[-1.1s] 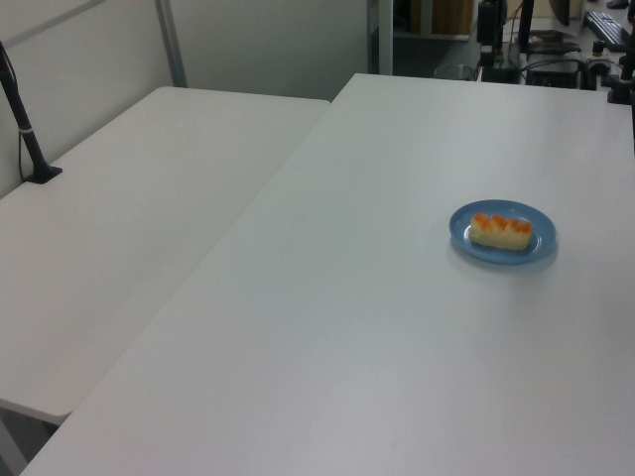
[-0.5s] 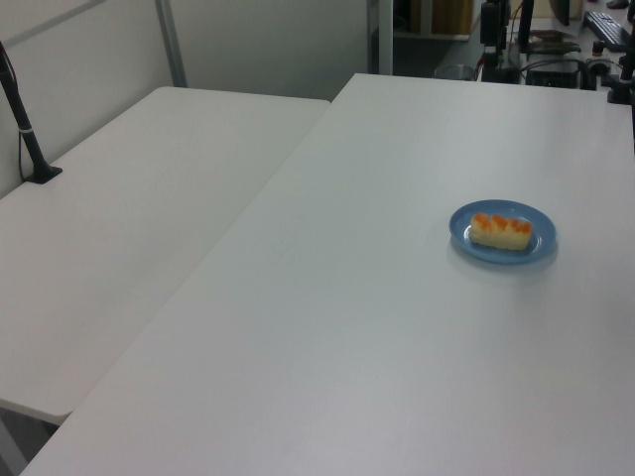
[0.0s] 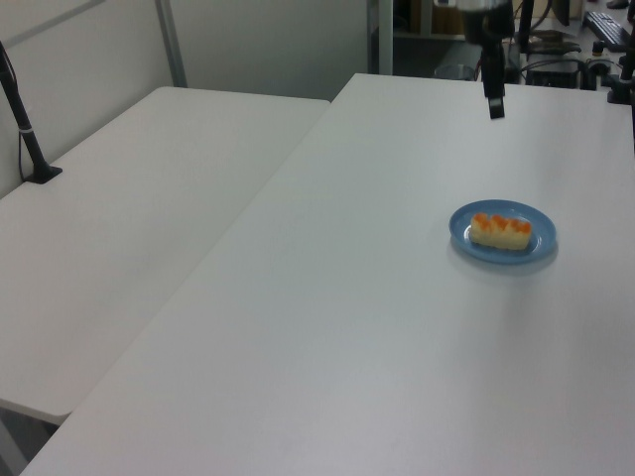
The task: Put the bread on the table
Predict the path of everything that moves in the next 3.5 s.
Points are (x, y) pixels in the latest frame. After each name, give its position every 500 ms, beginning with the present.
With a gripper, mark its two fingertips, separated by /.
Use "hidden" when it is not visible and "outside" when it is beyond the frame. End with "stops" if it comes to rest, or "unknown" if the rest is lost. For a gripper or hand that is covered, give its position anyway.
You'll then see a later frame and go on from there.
bread with orange top: (501, 232) (501, 232) (501, 232) (497, 228) (442, 167) (388, 259) (383, 269) (383, 269)
gripper: (497, 96)/(495, 115) (497, 170)/(496, 195) (509, 207)/(511, 232) (506, 221)/(506, 233) (452, 163)/(450, 172) (394, 252)/(394, 265) (386, 211)/(383, 240) (479, 61)/(466, 81)

